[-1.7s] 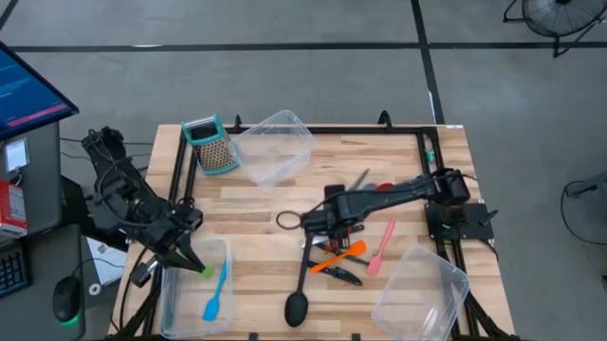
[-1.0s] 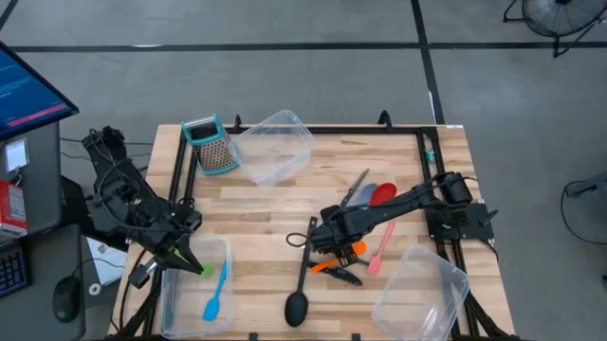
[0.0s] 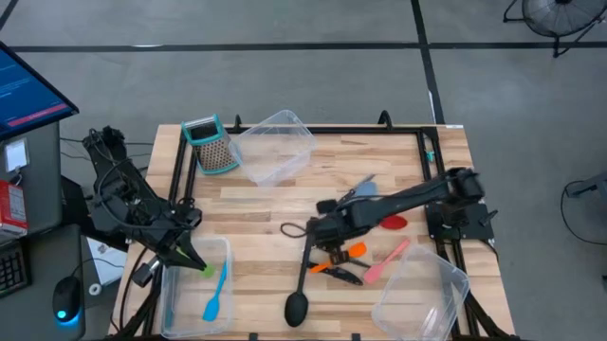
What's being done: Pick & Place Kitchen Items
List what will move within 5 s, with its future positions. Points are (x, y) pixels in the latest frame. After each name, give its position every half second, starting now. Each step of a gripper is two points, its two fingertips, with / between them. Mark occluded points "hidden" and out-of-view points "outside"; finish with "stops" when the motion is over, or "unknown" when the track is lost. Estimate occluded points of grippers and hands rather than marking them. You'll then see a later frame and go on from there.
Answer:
red serving spoon: (367, 227) (392, 237) (413, 256) (414, 281) (410, 293) (408, 292) (407, 288) stops
robot's left gripper: (205, 267)/(204, 268) (206, 265)/(205, 266) (206, 265)/(206, 265) (207, 264)/(207, 264) (207, 264)/(207, 264) (207, 263)/(207, 263) (214, 249)/(213, 250) (249, 254)/(247, 266) (296, 241)/(301, 256) (300, 234)/(308, 246) (304, 240)/(311, 252)
robot's right gripper: (322, 235)/(322, 232) (367, 181)/(368, 178) (393, 235)/(394, 230) (401, 254)/(402, 250) (396, 269)/(397, 266) (393, 261)/(397, 256) (394, 259)/(403, 248) (399, 240)/(410, 225) (399, 235)/(409, 220) stops

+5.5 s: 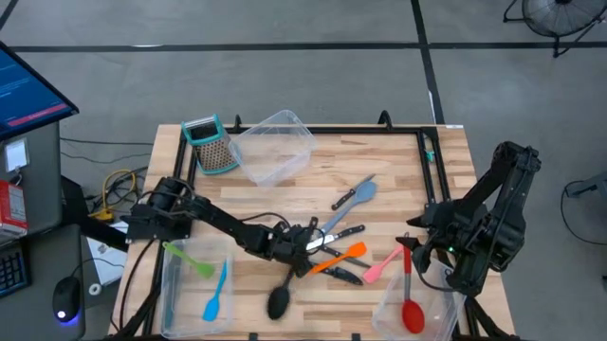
black serving spoon: (291, 272) (282, 261) (286, 247) (287, 221) (289, 204) (291, 204) (291, 204) (295, 201) (321, 207) (368, 234) (415, 261)
robot's left gripper: (302, 244)/(308, 253) (303, 246)/(305, 248) (310, 230)/(311, 233) (298, 185)/(300, 188) (305, 187)/(307, 191) (306, 185)/(308, 189) (306, 185)/(308, 189) (306, 186)/(309, 190) (310, 194)/(314, 204) (293, 212)/(292, 230) (255, 214)/(251, 230)
robot's right gripper: (395, 238)/(405, 222) (395, 238)/(405, 222) (390, 223)/(400, 207) (372, 180)/(385, 174) (336, 170)/(348, 160) (317, 174)/(330, 165) (309, 167)/(321, 160) (306, 163)/(307, 163) (323, 153)/(323, 152) (388, 161)/(388, 161) (407, 221)/(407, 221)

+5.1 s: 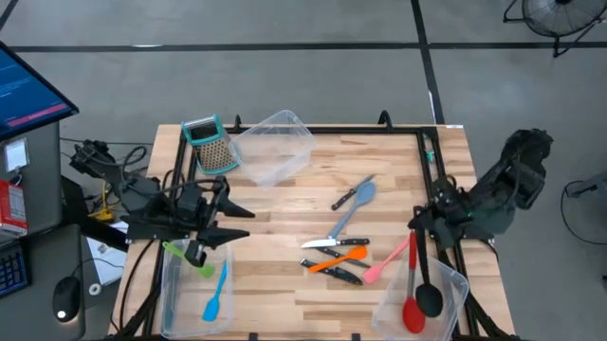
black serving spoon: (425, 266) (414, 272) (409, 282) (411, 290) stops
robot's left gripper: (254, 216)/(250, 231) (257, 221)/(253, 236) (258, 221)/(254, 236) (258, 221)/(254, 236) (258, 222)/(254, 237) (285, 210)/(288, 230) (318, 203)/(325, 219) (337, 198)/(345, 212) (349, 202)/(356, 216) (347, 207)/(354, 220) (346, 212)/(348, 214)
robot's right gripper: (408, 225)/(408, 225) (402, 243)/(403, 242) (401, 254)/(402, 253) (403, 254)/(405, 253) (405, 258)/(413, 248) (404, 247)/(414, 234) (400, 238)/(411, 225) (398, 234)/(408, 220) stops

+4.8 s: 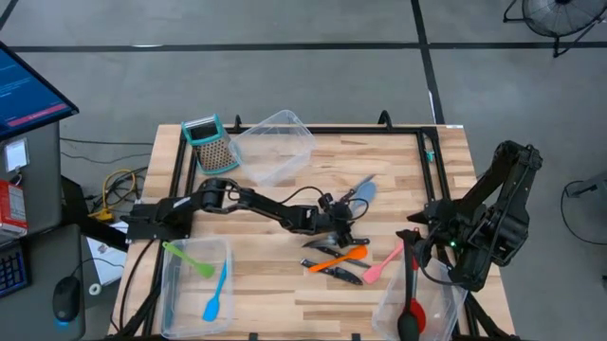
grey-blue silicone spoon: (354, 208) (345, 200) (336, 192) (315, 210) (300, 245) (296, 265) (295, 275) (295, 281) (288, 289) (262, 296) (247, 297)
robot's left gripper: (346, 210)/(351, 220) (348, 209)/(349, 210) (342, 192)/(342, 193) (306, 208)/(306, 209) (294, 241)/(293, 243) (291, 261)/(291, 262) (292, 268)/(291, 269) (293, 266)/(292, 267) (287, 276)/(286, 277) (265, 287)/(263, 289) (250, 284)/(248, 285)
robot's right gripper: (396, 232)/(405, 218) (395, 233)/(405, 218) (394, 237)/(403, 222) (387, 231)/(396, 217) (358, 221)/(369, 212) (321, 205)/(330, 196) (283, 221)/(289, 214) (279, 225)/(284, 218) (285, 235)/(285, 229) (305, 251)/(295, 238) (291, 243)/(282, 224)

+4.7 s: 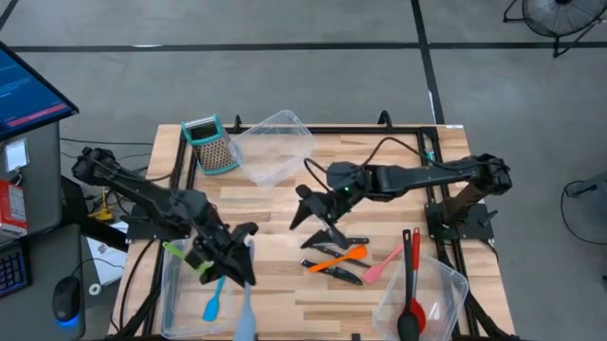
grey-blue silicone spoon: (248, 297) (247, 297) (247, 296) (241, 296) (247, 295) (261, 294) (261, 289) (262, 283) (263, 271) (268, 266) (287, 250)
robot's left gripper: (252, 286)/(251, 287) (255, 281)/(254, 283) (257, 284)/(255, 286) (255, 279)/(254, 281) (261, 282)/(260, 284) (273, 281)/(271, 283) (279, 273)/(278, 275) (274, 270)/(272, 272) (275, 260)/(273, 262) (281, 255)/(280, 257) (293, 241)/(292, 243)
robot's right gripper: (300, 248)/(289, 230) (286, 243)/(278, 224) (286, 248)/(277, 230) (287, 246)/(277, 228) (286, 243)/(276, 224) (289, 243)/(280, 226) (295, 241)/(286, 226) (291, 236)/(282, 220) (291, 229)/(281, 214) (291, 227)/(281, 212) (301, 227)/(291, 214)

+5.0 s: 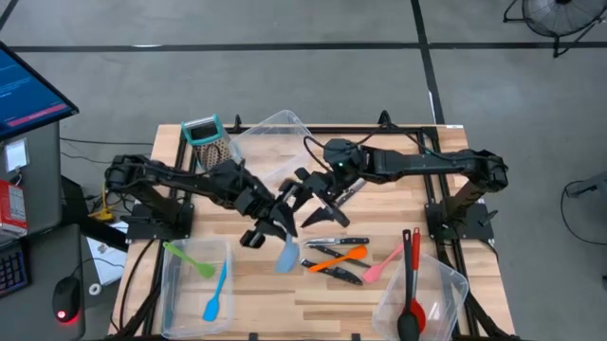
grey-blue silicone spoon: (287, 250) (289, 248) (294, 244) (302, 240) (308, 234) (313, 227) (319, 222) (336, 219) (337, 221) (334, 223) (331, 225)
robot's left gripper: (293, 241)/(292, 243) (293, 238)/(292, 241) (294, 237)/(292, 239) (302, 231)/(301, 233) (306, 226)/(304, 228) (310, 224)/(308, 226) (312, 221)/(310, 223) (316, 213)/(312, 218) (329, 192)/(321, 198) (331, 179)/(325, 183) (331, 176)/(326, 179)
robot's right gripper: (301, 227)/(291, 214) (311, 227)/(299, 214) (333, 230)/(322, 215) (314, 227)/(306, 206) (319, 240)/(307, 215) (320, 242)/(308, 216) (315, 232)/(312, 226) (323, 228)/(321, 222) (357, 245)/(357, 241) (337, 258)/(337, 256) (324, 255)/(323, 254)

